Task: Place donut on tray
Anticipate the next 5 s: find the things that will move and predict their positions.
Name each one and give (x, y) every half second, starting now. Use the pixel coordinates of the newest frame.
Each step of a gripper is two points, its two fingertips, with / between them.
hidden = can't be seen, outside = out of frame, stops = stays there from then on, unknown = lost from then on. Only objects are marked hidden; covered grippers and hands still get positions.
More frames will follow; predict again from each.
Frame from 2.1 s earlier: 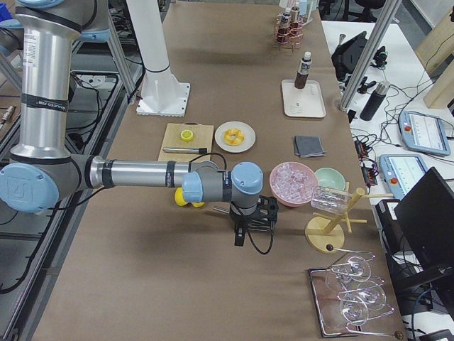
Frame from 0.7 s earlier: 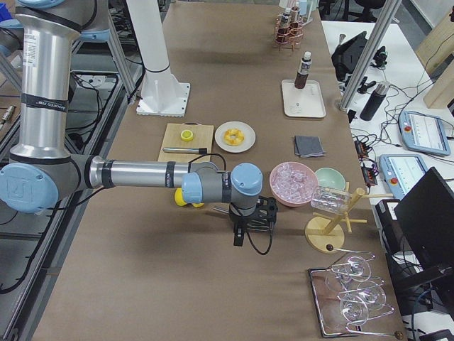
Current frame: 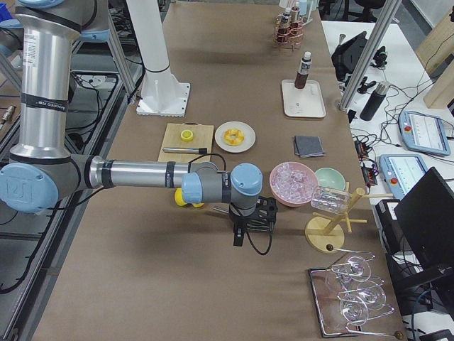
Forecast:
black robot gripper: (238, 246)/(238, 242) (236, 247)/(236, 243) (235, 248)/(235, 244) (235, 247)/(235, 243) (235, 246)/(235, 242) (236, 245)/(236, 241) (237, 239)/(237, 235) (244, 204)/(244, 200) (250, 170)/(251, 166) (245, 161)/(245, 158) (239, 153)/(240, 149)

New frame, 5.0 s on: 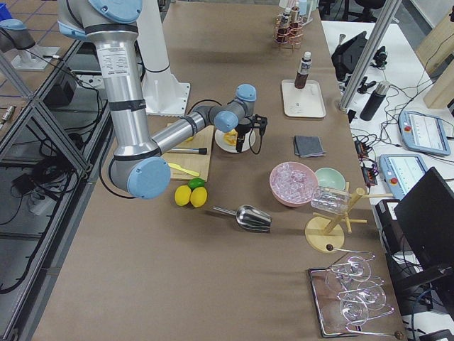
white round plate: (235, 136) (236, 137) (237, 137) (239, 137) (244, 129) (251, 121) (268, 111) (285, 100) (296, 96) (302, 96) (307, 97)
yellow glazed donut: (233, 136) (235, 137) (237, 137) (239, 137) (244, 130) (251, 122) (268, 111) (285, 100) (296, 96) (302, 96) (307, 97)
black robot gripper: (238, 152)/(239, 148) (238, 153)/(238, 149) (237, 153)/(238, 149) (236, 153)/(237, 149) (238, 144)/(239, 141) (243, 135)/(243, 132) (259, 123)/(259, 120) (275, 111)/(275, 108) (284, 105)/(285, 103) (289, 104)/(290, 102) (292, 104)/(293, 101)

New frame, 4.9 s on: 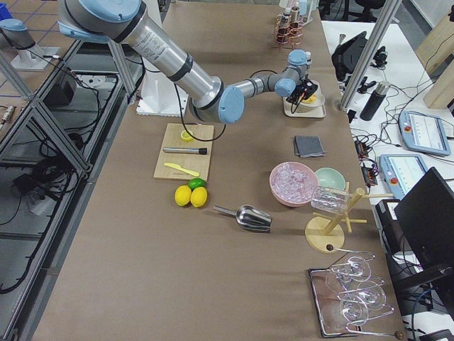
black robot gripper: (293, 104)/(294, 101) (290, 104)/(291, 100) (286, 107)/(287, 103) (281, 114)/(281, 110) (275, 130)/(276, 127) (269, 171)/(270, 167) (256, 204)/(257, 200) (243, 236)/(243, 232) (240, 247)/(240, 243) stops

